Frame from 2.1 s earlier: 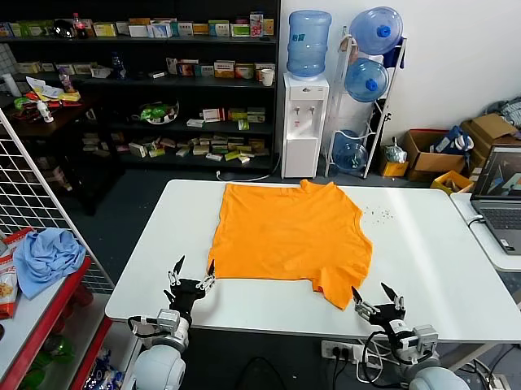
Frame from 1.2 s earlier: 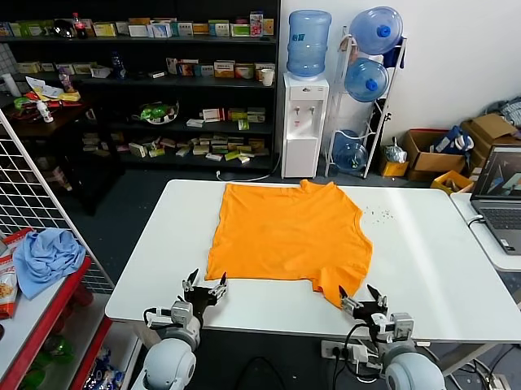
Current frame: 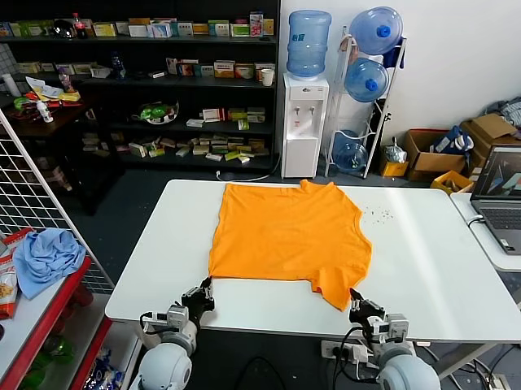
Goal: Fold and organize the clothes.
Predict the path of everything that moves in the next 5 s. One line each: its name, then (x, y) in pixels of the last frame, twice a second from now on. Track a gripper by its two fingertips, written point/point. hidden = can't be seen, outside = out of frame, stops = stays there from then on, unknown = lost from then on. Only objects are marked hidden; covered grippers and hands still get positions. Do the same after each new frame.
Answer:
orange T-shirt: (293, 236) (292, 236) (292, 236) (292, 238) (294, 248) (298, 265) (297, 251) stops
robot's left gripper: (209, 276)/(211, 276) (209, 276)/(211, 277) (209, 277)/(210, 277) (210, 278)/(211, 278) (202, 281)/(204, 282) (199, 294)/(201, 295) (205, 276)/(207, 277) (216, 268)/(217, 268) (209, 264)/(225, 268) (201, 271)/(230, 277) (201, 277)/(228, 282)
robot's right gripper: (354, 292)/(352, 292) (359, 292)/(351, 292) (359, 291)/(342, 288) (353, 292)/(351, 292) (374, 300)/(371, 300) (383, 309)/(381, 309) (378, 275)/(376, 275) (371, 264)/(367, 265) (383, 268)/(361, 271) (393, 283)/(363, 287) (392, 294)/(372, 296)

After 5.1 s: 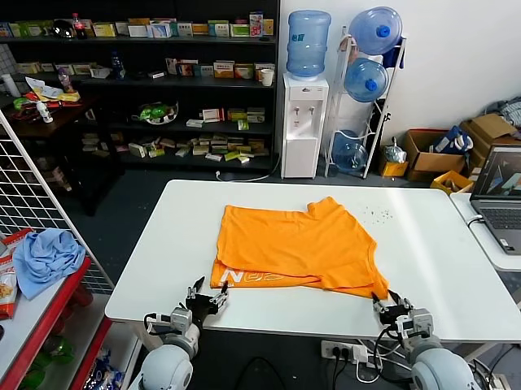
orange T-shirt: (299, 249) (300, 253) (304, 263) (304, 273) (304, 275) (304, 275) (304, 275) (304, 275) (303, 275) (298, 274) (295, 276)
robot's left gripper: (202, 278)/(227, 282) (209, 281)/(217, 283) (211, 288)/(213, 288) (214, 313)/(216, 314) (201, 287)/(221, 294) (202, 246)/(230, 253) (210, 227)/(235, 231) (214, 220)/(239, 223) (219, 226)/(238, 228) (225, 231)/(230, 231) (215, 232)/(217, 232)
robot's right gripper: (390, 294)/(374, 296) (389, 300)/(387, 300) (396, 311)/(394, 311) (403, 321)/(396, 323) (413, 289)/(386, 294) (398, 241)/(370, 243) (381, 222)/(356, 223) (361, 226)/(338, 225) (348, 224)/(332, 224) (343, 227)/(340, 227) (351, 226)/(350, 226)

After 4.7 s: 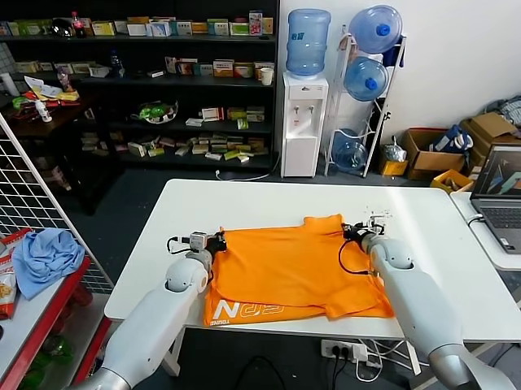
orange T-shirt: (296, 273) (293, 278) (294, 287) (295, 292) (295, 292) (295, 293) (294, 293) (285, 290) (249, 281) (235, 277) (249, 278)
robot's left gripper: (222, 232)/(224, 232) (212, 233)/(213, 234) (208, 258)/(210, 258) (206, 274)/(215, 275) (193, 277)/(219, 280) (194, 289)/(222, 287) (206, 294)/(220, 292) (211, 288)/(213, 287) (173, 268)/(174, 267) (155, 252)/(157, 252) (211, 253)/(213, 253)
robot's right gripper: (345, 226)/(343, 226) (359, 233)/(357, 233) (372, 268)/(370, 268) (377, 282)/(366, 285) (383, 285)/(355, 291) (383, 289)/(354, 296) (380, 290)/(350, 298) (382, 287)/(352, 293) (382, 279)/(351, 285) (384, 278)/(354, 284) (395, 281)/(363, 285)

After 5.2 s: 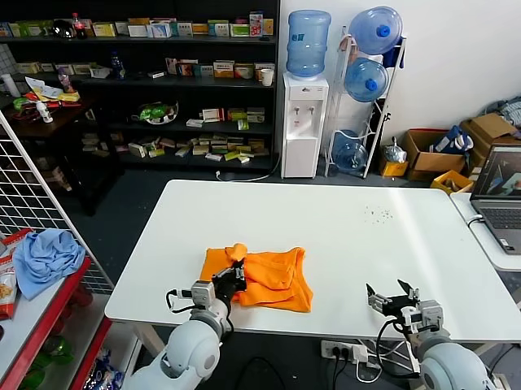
orange T-shirt: (256, 279) (265, 280) (265, 281) (265, 281) (265, 281) (265, 281) (263, 280) (243, 276) (184, 266) (126, 254) (103, 247)
robot's left gripper: (236, 258)/(238, 258) (280, 265)/(283, 265) (277, 258)/(298, 259) (225, 260)/(254, 261) (210, 274)/(236, 274) (218, 277)/(239, 277) (229, 279)/(235, 279) (217, 274)/(219, 274) (156, 262)/(158, 262) (76, 240)/(79, 240) (61, 222)/(64, 223)
robot's right gripper: (400, 283)/(368, 286) (402, 283)/(371, 286) (395, 280)/(364, 283) (389, 277)/(358, 281) (392, 278)/(361, 282) (394, 277)/(363, 281) (393, 276)/(362, 280) (385, 272)/(355, 277) (371, 269)/(342, 274) (361, 267)/(332, 272) (360, 268)/(331, 273)

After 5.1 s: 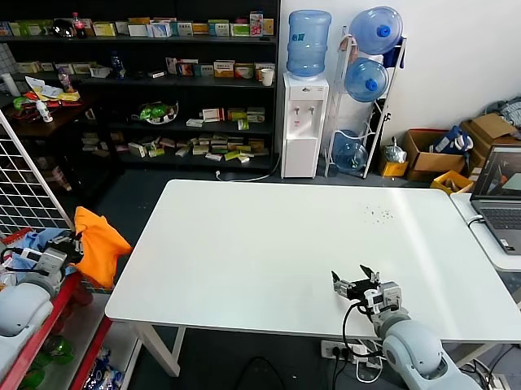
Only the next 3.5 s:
orange T-shirt: (99, 246) (129, 259) (158, 262) (204, 261) (254, 262) (274, 266) stops
robot's left gripper: (71, 226)/(73, 227) (133, 250)/(135, 250) (178, 259)/(180, 259) (228, 256)/(230, 256) (284, 258)/(287, 258) (301, 255)/(322, 255) (226, 257)/(256, 262) (180, 259)/(212, 266)
robot's right gripper: (361, 268)/(332, 274) (370, 270)/(340, 276) (371, 272)/(342, 278) (383, 270)/(353, 276) (400, 272)/(368, 276) (403, 272)/(372, 276) (406, 264)/(375, 268) (402, 260)/(370, 262)

